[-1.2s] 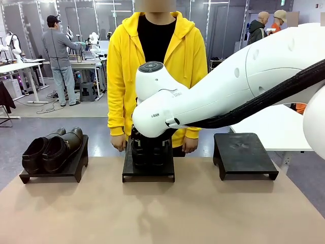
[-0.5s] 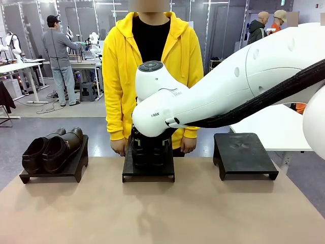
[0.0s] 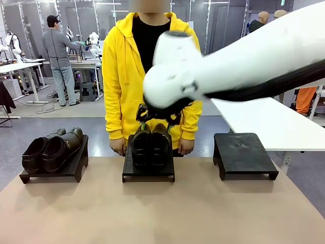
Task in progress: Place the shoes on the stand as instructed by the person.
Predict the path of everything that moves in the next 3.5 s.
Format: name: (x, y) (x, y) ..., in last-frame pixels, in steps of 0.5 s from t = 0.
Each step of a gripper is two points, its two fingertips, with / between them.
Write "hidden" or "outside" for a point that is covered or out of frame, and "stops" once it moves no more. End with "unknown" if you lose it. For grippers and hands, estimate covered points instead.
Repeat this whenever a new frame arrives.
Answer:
robot's right gripper: (167, 131)/(144, 129) (219, 140)/(199, 125) (292, 169)/(280, 143) outside outside stops

